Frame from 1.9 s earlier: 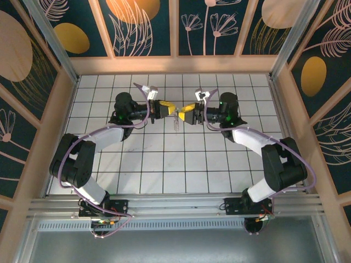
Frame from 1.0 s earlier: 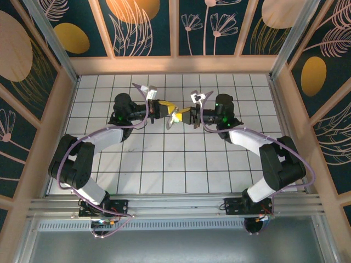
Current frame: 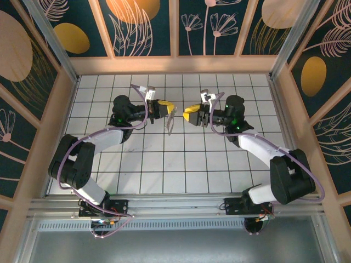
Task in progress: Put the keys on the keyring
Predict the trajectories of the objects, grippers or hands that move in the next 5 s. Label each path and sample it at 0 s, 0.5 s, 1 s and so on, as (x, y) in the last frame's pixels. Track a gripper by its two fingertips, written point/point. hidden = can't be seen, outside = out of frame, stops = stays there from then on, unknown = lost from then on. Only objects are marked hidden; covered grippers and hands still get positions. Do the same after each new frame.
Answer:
large metal keyring with small rings: (171, 121) (176, 121) (178, 122) (175, 123) (173, 120) (179, 115) (178, 119) (173, 122) stops
robot's left gripper: (173, 106)/(173, 106) (174, 107)/(174, 107) (174, 107)/(174, 107) (174, 107)/(174, 107) (174, 102)/(176, 106) (173, 99)/(175, 103) (173, 105)/(174, 109) (173, 107)/(174, 109) (173, 107)/(173, 109) (173, 109)/(173, 109) (174, 112)/(174, 112)
robot's right gripper: (184, 114)/(186, 111) (180, 111)/(182, 108) (177, 111)/(178, 109) (176, 109)/(176, 109) (177, 105)/(177, 105) (180, 101)/(180, 101) (179, 106)/(179, 106) (175, 109)/(175, 109) (175, 109)/(175, 109) (175, 109)/(175, 109) (177, 111)/(178, 109)

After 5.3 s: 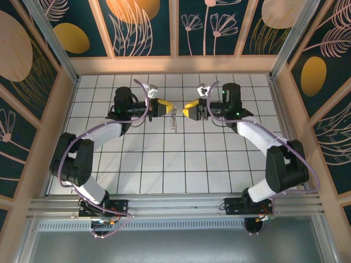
robot's left gripper: (172, 107)/(172, 107) (175, 108)/(175, 108) (176, 109)/(176, 109) (176, 109)/(176, 109) (176, 108)/(176, 108) (176, 108)/(176, 108) (176, 109)/(176, 109) (177, 109)/(177, 109) (177, 109)/(177, 109) (177, 108)/(177, 108) (175, 100)/(177, 104)
robot's right gripper: (184, 111)/(186, 107) (186, 114)/(189, 109) (182, 111)/(185, 107) (180, 113)/(180, 113) (177, 114)/(177, 114) (177, 116)/(179, 111) (183, 110)/(186, 106) (180, 113)/(181, 110) (178, 112)/(178, 111) (178, 110)/(178, 110) (181, 105)/(181, 105)

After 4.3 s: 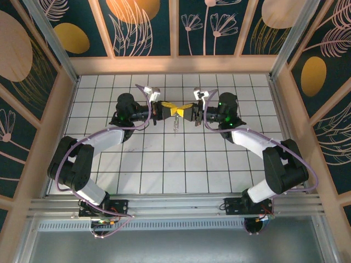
robot's left gripper: (177, 109)/(177, 109) (177, 102)/(179, 105) (174, 102)/(175, 107) (175, 108)/(176, 112) (175, 110)/(175, 113) stops
robot's right gripper: (178, 111)/(178, 111) (180, 107)/(180, 107) (183, 103)/(183, 103) (179, 110)/(179, 110) (177, 112)/(177, 112) (176, 112)/(176, 112) (176, 112)/(176, 112) (185, 109)/(187, 105) (189, 116)/(193, 112) (181, 116)/(185, 111) (179, 113)/(181, 110)

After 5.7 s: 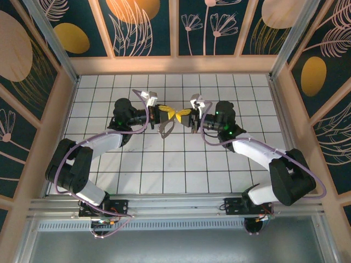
large metal keyring with small rings: (167, 127) (162, 125) (167, 124) (175, 126) (175, 125) (174, 126) (171, 127) (172, 127) (173, 127) (178, 126) (176, 126)
robot's right gripper: (177, 115)/(177, 115) (173, 115)/(173, 115) (170, 122)/(172, 118) (187, 113)/(190, 108) (185, 111)/(187, 107) (178, 115)/(180, 111) (176, 114)/(179, 110) (184, 107)/(187, 104) (177, 113)/(180, 110) (178, 114)/(180, 111) (177, 116)/(179, 113)

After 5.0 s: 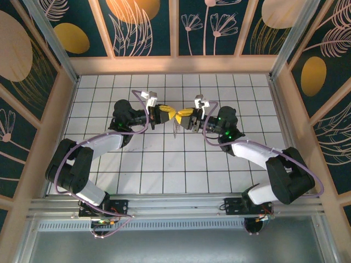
robot's left gripper: (175, 112)/(175, 112) (176, 112)/(176, 112) (176, 115)/(176, 115) (177, 116)/(177, 116) (177, 116)/(177, 116) (176, 115)/(176, 115) (176, 111)/(177, 113) (175, 101)/(176, 106) (171, 104)/(173, 109) (173, 106)/(174, 111) (175, 108)/(175, 112)
robot's right gripper: (177, 116)/(179, 113) (177, 115)/(178, 112) (178, 111)/(179, 109) (178, 114)/(179, 111) (179, 118)/(179, 116) (178, 115)/(178, 114) (178, 112)/(178, 112) (180, 103)/(180, 103) (179, 106)/(179, 106) (179, 110)/(179, 110) (177, 112)/(177, 112)

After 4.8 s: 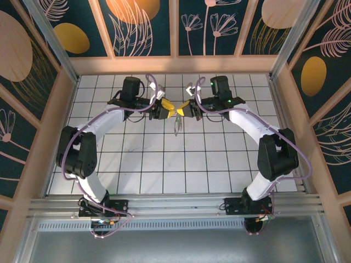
large metal keyring with small rings: (178, 124) (176, 124) (177, 125) (178, 126) (178, 122) (179, 121) (177, 122) (166, 122) (162, 119) (170, 119) (174, 121)
key with green tag: (179, 119) (178, 119) (179, 119) (180, 119) (180, 115) (180, 114) (179, 113) (175, 113) (172, 112) (173, 114) (175, 115)
robot's left gripper: (174, 108)/(174, 112) (176, 110)/(176, 112) (177, 113)/(177, 114) (179, 116)/(179, 116) (178, 109)/(178, 109) (178, 108)/(178, 108) (179, 108)/(179, 108) (176, 108)/(176, 108) (175, 105)/(175, 105) (176, 105)/(176, 105) (178, 107)/(178, 107)
robot's right gripper: (178, 111)/(178, 111) (177, 111)/(177, 111) (177, 111)/(177, 111) (180, 110)/(182, 106) (188, 117)/(191, 113) (182, 116)/(186, 112) (181, 112)/(181, 112) (176, 114)/(176, 114) (173, 111)/(173, 111) (167, 116)/(170, 113) (186, 112)/(190, 108)

